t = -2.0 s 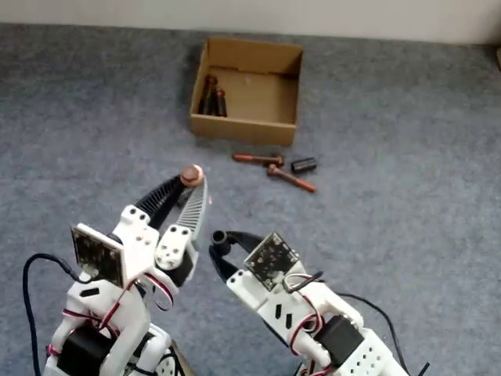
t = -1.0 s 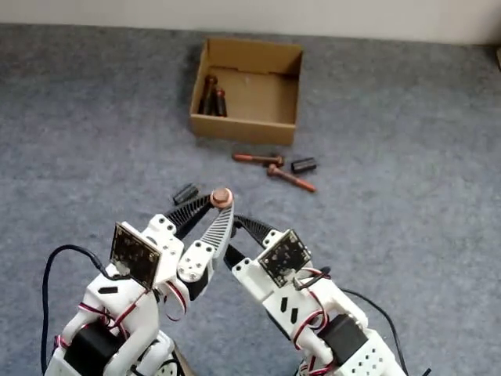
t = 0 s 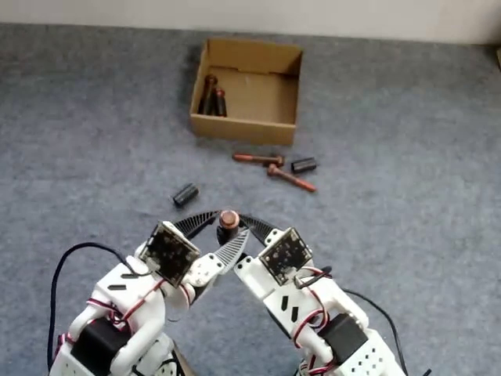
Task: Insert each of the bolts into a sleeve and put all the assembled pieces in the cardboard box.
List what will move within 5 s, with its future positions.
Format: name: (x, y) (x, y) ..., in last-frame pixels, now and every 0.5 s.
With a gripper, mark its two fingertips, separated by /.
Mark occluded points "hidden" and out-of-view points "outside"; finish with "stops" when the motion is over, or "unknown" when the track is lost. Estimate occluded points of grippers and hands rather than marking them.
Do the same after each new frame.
copper bolt: (229, 226) (245, 216) (273, 185) (267, 141) (233, 85) (228, 89) (229, 103) (232, 104) (236, 105) stops
black sleeve: (227, 233) (244, 221) (271, 189) (266, 146) (234, 89) (229, 96) (229, 109) (232, 110) (235, 111) stops
left gripper: (220, 211)/(249, 230) (191, 198)/(214, 205) (184, 179)/(188, 180) (171, 173)/(175, 174) (157, 170)/(160, 172) stops
right gripper: (218, 233)/(238, 215) (233, 220)/(254, 207) (260, 185)/(285, 180) (253, 143)/(279, 137) (223, 90)/(243, 85) (221, 99)/(239, 93) (219, 103)/(244, 96) (237, 113)/(260, 106) (254, 122)/(277, 115) (270, 133)/(292, 126) (279, 151)/(301, 141)

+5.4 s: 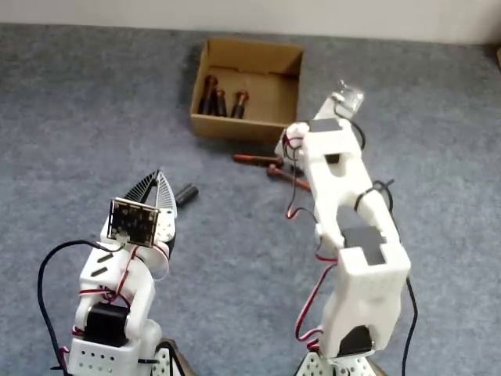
black sleeve: hidden (313, 172) (335, 180) (337, 197) (338, 204) (333, 201) (324, 206) hidden hidden hidden hidden
left gripper: (157, 170)/(160, 172) (157, 170)/(160, 172) (157, 170)/(160, 172) (157, 170)/(160, 172) (157, 170)/(160, 172) (157, 170)/(160, 172) (157, 170)/(160, 172) (159, 175)/(163, 176) (186, 182)/(192, 184) (239, 157)/(247, 161) (247, 153)/(257, 167)
right gripper: (287, 165)/(309, 153) (305, 175)/(322, 163) (325, 182)/(345, 174) (329, 197)/(349, 190) (330, 214)/(349, 200) (326, 209)/(342, 196) (317, 212)/(332, 199) (316, 207)/(333, 196) (350, 204)/(365, 196) (371, 200)/(387, 194) (371, 200)/(387, 194)

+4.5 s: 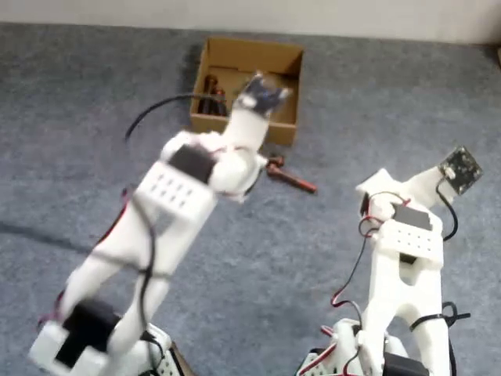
copper bolt: (258, 159) (258, 159) (258, 159) (257, 160) (252, 165) (246, 172) (230, 207) (224, 227) (227, 225) hidden hidden
left gripper: (239, 157)/(247, 161) (247, 153)/(257, 167) (254, 152)/(261, 169) (256, 154)/(261, 169) (257, 159)/(260, 170) (254, 165)/(256, 174) (239, 199)/(242, 208) (233, 219)/(236, 227) (236, 215)/(240, 224) (230, 205)/(236, 214) (223, 194)/(232, 204)
right gripper: (371, 200)/(387, 194) (371, 200)/(387, 194) (371, 200)/(387, 194) (371, 200)/(387, 194) (371, 200)/(387, 194) (371, 200)/(387, 195) (370, 201)/(386, 196) (370, 201)/(386, 196) (370, 201)/(386, 196) (364, 197)/(380, 194) (357, 193)/(375, 192)

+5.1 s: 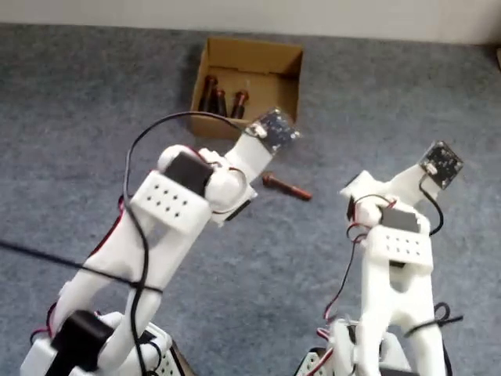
copper bolt: hidden hidden (215, 181) (205, 183) (194, 187) (209, 197) (220, 205) (222, 207) (224, 209) (223, 215) (236, 215)
black sleeve: hidden (329, 186) (308, 190) (269, 198) (234, 209) (234, 219) (228, 220) (226, 221) (224, 222) (223, 223) (236, 219)
left gripper: (222, 192)/(232, 202) (218, 186)/(232, 195) (212, 176)/(229, 184) (197, 173)/(217, 176) (183, 177)/(206, 177) (199, 186)/(223, 188) (210, 193)/(236, 196) (213, 195)/(237, 199) (215, 197)/(238, 202) (209, 193)/(241, 208) (178, 198)/(222, 211)
right gripper: (356, 192)/(373, 192) (327, 186)/(346, 193) (295, 188)/(316, 194) (256, 199)/(277, 199) (221, 214)/(243, 206) (223, 227)/(242, 211) (220, 228)/(237, 209) (218, 228)/(236, 210) (216, 229)/(235, 211) (215, 228)/(235, 212) (225, 216)/(247, 205)

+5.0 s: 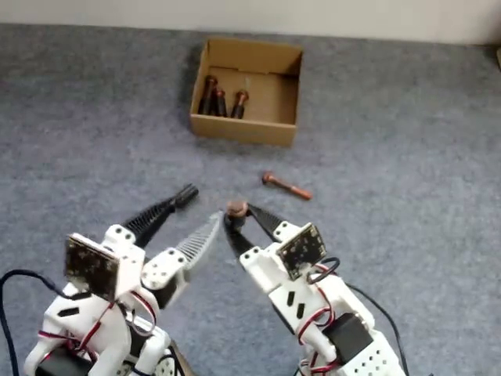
copper bolt: (236, 215) (268, 195) (246, 128) (230, 92) (241, 99) (250, 102) stops
black sleeve: (236, 219) (267, 200) (246, 133) (231, 98) (244, 102) hidden hidden hidden (255, 103) stops
left gripper: (178, 198)/(222, 211) (159, 185)/(163, 186) (146, 190)/(150, 192) (141, 193)/(145, 194) (141, 193)/(145, 194) (132, 192)/(135, 194) (121, 193)/(126, 194) (112, 194)/(116, 195) (104, 195)/(109, 196) stops
right gripper: (225, 216)/(247, 205) (256, 197)/(279, 189) (234, 133)/(257, 127) (220, 100)/(241, 94) (218, 104)/(244, 95) (226, 104)/(253, 96) (212, 132)/(238, 126) (193, 167)/(216, 163) (177, 195)/(198, 194) (177, 196)/(196, 195) (176, 196)/(195, 196)

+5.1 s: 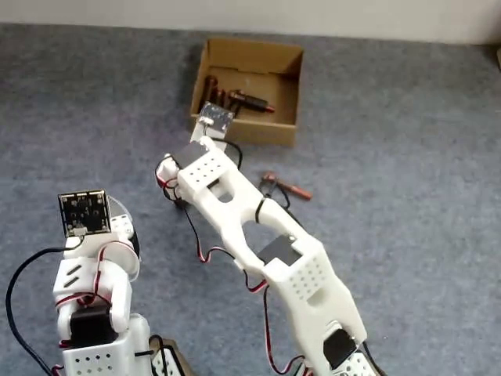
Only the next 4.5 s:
black sleeve: (184, 197) (185, 198) (186, 199) (202, 200) (226, 200) hidden (374, 193) (391, 193) stops
left gripper: (104, 195)/(109, 196) (104, 195)/(109, 196) (105, 194)/(109, 195) (105, 193)/(110, 194) (111, 192)/(115, 193) (132, 187)/(138, 188) (175, 173)/(182, 175) (241, 170)/(255, 175) (269, 175)/(288, 182) (271, 175)/(291, 184)
right gripper: (176, 197)/(194, 196) (177, 198)/(195, 196) (177, 198)/(195, 197) (193, 198)/(212, 197) (245, 201)/(264, 198) (311, 199)/(330, 199) (362, 186)/(382, 196) (380, 186)/(398, 197) stops

